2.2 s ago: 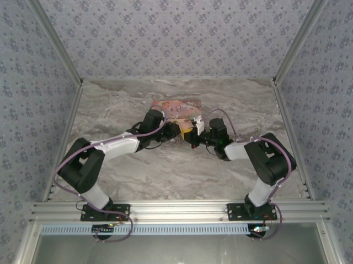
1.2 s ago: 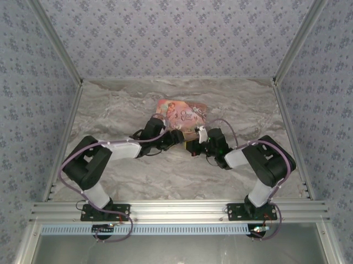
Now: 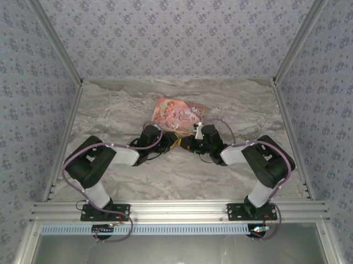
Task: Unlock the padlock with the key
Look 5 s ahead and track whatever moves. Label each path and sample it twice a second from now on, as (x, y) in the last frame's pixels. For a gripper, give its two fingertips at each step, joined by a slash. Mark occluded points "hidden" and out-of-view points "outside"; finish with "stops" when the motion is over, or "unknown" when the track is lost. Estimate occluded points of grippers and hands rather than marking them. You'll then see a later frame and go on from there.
small silver key: hidden hidden (180, 141) hidden hidden hidden hidden hidden hidden (173, 139) (177, 138)
robot's left gripper: (176, 141)/(178, 138) (176, 139)/(177, 138) (175, 139)/(175, 138) (175, 140)/(176, 139) (176, 140)/(176, 139) (176, 138)/(177, 137) (177, 137)/(177, 136) (171, 141)/(175, 132) (144, 128)/(153, 115) (150, 121)/(163, 111) (152, 129)/(163, 121)
robot's right gripper: (179, 142)/(179, 143) (179, 142)/(182, 143) (181, 145)/(188, 139) (181, 154)/(185, 144) (177, 144)/(179, 139) (179, 140)/(179, 140) (179, 139)/(179, 139) (182, 138)/(182, 138) (183, 141)/(183, 141) (191, 137)/(197, 141) (194, 120)/(200, 124)

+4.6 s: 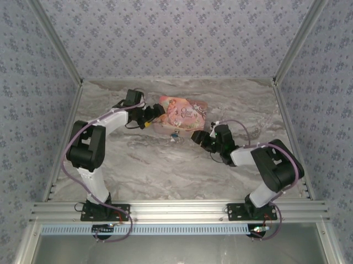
pink storybook box: (180, 116) (175, 114) (176, 116) (176, 116) (176, 116) (176, 115) (173, 114) (170, 113) (167, 113) stops
small blue padlock: (174, 135) (179, 133) (181, 134) hidden hidden (186, 135) (191, 131) (195, 127) (192, 143) (188, 158) (188, 158)
small silver key: (173, 139) (178, 137) (181, 139) (181, 139) (183, 139) (185, 139) (189, 135) (194, 131) (192, 148) (189, 163) (189, 163)
robot's left gripper: (152, 123)/(163, 114) (153, 130)/(163, 122) (155, 132)/(166, 123) (156, 132)/(166, 123) (156, 132)/(166, 123) (155, 133)/(165, 124) (157, 134)/(167, 125) (156, 134)/(166, 125) (144, 134)/(157, 123) (131, 124)/(144, 114) (96, 136)/(115, 129)
robot's right gripper: (192, 135)/(197, 140) (195, 119)/(201, 122) (187, 134)/(192, 133) (181, 132)/(185, 132) (184, 132)/(185, 132) (187, 131)/(188, 131) (190, 125)/(191, 125) (195, 119)/(195, 119) (191, 138)/(191, 138) (199, 140)/(206, 142) (239, 126)/(257, 130)

